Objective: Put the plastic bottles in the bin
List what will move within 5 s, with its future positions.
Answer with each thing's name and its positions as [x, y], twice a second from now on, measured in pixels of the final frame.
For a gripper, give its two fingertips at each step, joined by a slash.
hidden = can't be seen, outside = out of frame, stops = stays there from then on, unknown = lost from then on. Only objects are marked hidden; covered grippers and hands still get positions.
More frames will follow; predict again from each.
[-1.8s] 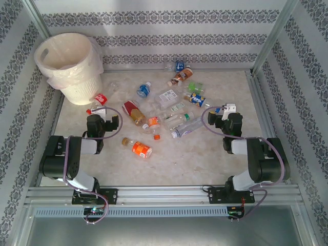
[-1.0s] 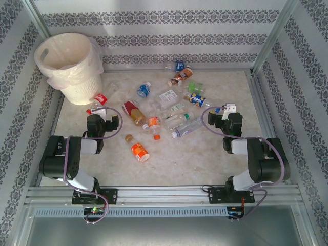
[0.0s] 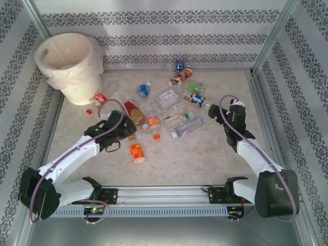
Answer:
orange-label bottle with gold cap: [136, 150] [136, 150] [123, 129] [111, 108] [90, 76] hidden hidden hidden hidden hidden hidden
cola bottle with red cap: [104, 97] [104, 97] [104, 97] [104, 97] [104, 97] [104, 97] [104, 97] [106, 98] [111, 102] [114, 104] [116, 105]
robot's left gripper: [114, 136]/[130, 127] [124, 151]/[142, 146] [129, 151]/[139, 150] [116, 109]/[127, 105] [77, 61]/[88, 54] [56, 54]/[66, 46] [53, 57]/[63, 50] [62, 66]/[71, 58] [65, 67]/[78, 55] [68, 53]/[84, 42] [122, 69]/[137, 66]
robot's right gripper: [214, 107]/[230, 114] [213, 106]/[228, 113] [211, 103]/[227, 110] [207, 98]/[224, 103] [202, 91]/[219, 94] [203, 90]/[219, 93] [204, 90]/[220, 93] [203, 91]/[220, 94] [203, 93]/[220, 98] [202, 112]/[216, 122] [197, 115]/[207, 126]

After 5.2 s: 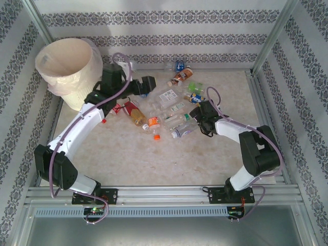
clear bluish water bottle: [188, 127] [188, 128] [184, 126] [180, 114] [173, 98] [171, 92] [157, 82] [127, 62] [92, 39] [64, 39] hidden
robot's left gripper: [139, 82]/[154, 81] [156, 107]/[171, 107] [159, 108]/[175, 113] [166, 110]/[177, 119] [169, 101]/[179, 112] [169, 98]/[176, 104] [154, 88]/[162, 91] [122, 63]/[134, 63] [89, 42]/[101, 40] [55, 49]/[67, 45] [45, 62]/[58, 58]
robot's right gripper: [195, 114]/[204, 126] [197, 118]/[202, 126] [193, 110]/[199, 116] [182, 93]/[189, 96] [175, 79]/[182, 80] [175, 75]/[183, 77] [192, 70]/[204, 75] [211, 87]/[224, 97] [210, 89]/[223, 99] stops

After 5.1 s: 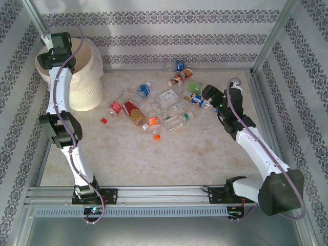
red and gold label tea bottle: [135, 114] [135, 114] [135, 114] [135, 114] [135, 114] [135, 114] [134, 112] [129, 98] [112, 72] [79, 47] [65, 40]
robot's left gripper: [43, 61]/[57, 56] [52, 56]/[71, 48] [105, 67]/[125, 63] [125, 96]/[143, 91] [125, 114]/[141, 106] [128, 120]/[140, 112] [129, 118]/[139, 113] [127, 102]/[137, 97] [106, 73]/[118, 68] [73, 50]/[86, 44] [58, 42]/[71, 36]
robot's right gripper: [208, 89]/[222, 99] [207, 89]/[220, 99] [200, 91]/[216, 98] [198, 92]/[215, 96] [198, 91]/[215, 95] [199, 92]/[216, 96] [200, 92]/[217, 96] [198, 89]/[215, 92] stops

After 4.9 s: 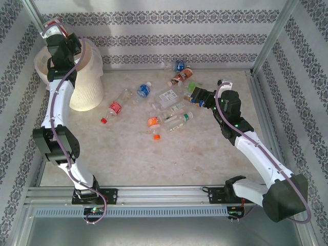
red and gold label tea bottle: [63, 38] [73, 44] hidden hidden hidden hidden hidden hidden hidden hidden hidden
clear bottle with green neck band: [178, 121] [178, 121] [178, 121] [178, 121] [178, 121] [178, 121] [178, 121] [179, 122] [179, 123] [180, 119] [178, 109]
robot's left gripper: [57, 43]/[70, 37] [67, 46]/[79, 42] [75, 49]/[90, 43] [76, 52]/[91, 46] [86, 54]/[103, 48] [117, 70]/[135, 67] [128, 87]/[145, 83] [128, 89]/[145, 84] [139, 91]/[155, 90] [145, 99]/[160, 100] [160, 105]/[169, 109]
robot's right gripper: [197, 88]/[214, 91] [197, 90]/[214, 94] [194, 91]/[211, 95] [199, 92]/[216, 97] [200, 100]/[215, 108] [188, 110]/[202, 117] [185, 112]/[193, 121] [185, 113]/[190, 122] [185, 114]/[188, 120] [186, 108]/[190, 113] [182, 95]/[186, 99]

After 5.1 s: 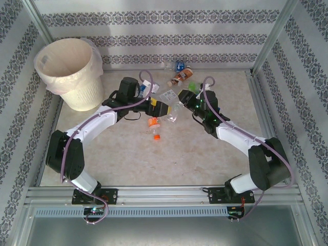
clear bottle with green neck band: [177, 108] [173, 103] [171, 102] [161, 92] [133, 71] [105, 50] [77, 33] [66, 47] [73, 55] hidden hidden
robot's left gripper: [162, 105]/[171, 110] [168, 105]/[175, 110] [170, 104]/[175, 107] [159, 95]/[167, 98] [143, 78]/[153, 81] [105, 43]/[118, 43] [73, 42]/[85, 40] [65, 59]/[76, 55] [67, 60]/[81, 53] [89, 59]/[109, 55] [128, 66]/[147, 72]
robot's right gripper: [181, 93]/[185, 96] [174, 86]/[178, 88] [173, 84]/[179, 88] [188, 84]/[197, 91] [191, 85]/[200, 94] [191, 85]/[200, 93] [190, 85]/[200, 94] stops

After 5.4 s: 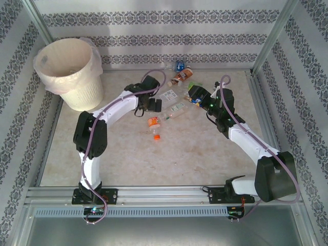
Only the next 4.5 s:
clear bottle with orange cap and label: [154, 125] [154, 125] [153, 125] [152, 125] [150, 117] [142, 94] [134, 77] hidden hidden hidden
robot's left gripper: [139, 107]/[156, 108] [145, 120]/[161, 117] [146, 125]/[158, 123] [147, 125]/[156, 124] [145, 115]/[154, 115] [140, 93]/[148, 91] [117, 65]/[127, 63] [77, 45]/[87, 42] [51, 46]/[61, 41] [37, 61]/[48, 53]
robot's right gripper: [191, 89]/[202, 97] [191, 89]/[201, 98] [191, 90]/[201, 98] [180, 96]/[194, 99] [170, 102]/[185, 97] [164, 107]/[179, 98] [163, 106]/[179, 97] stops

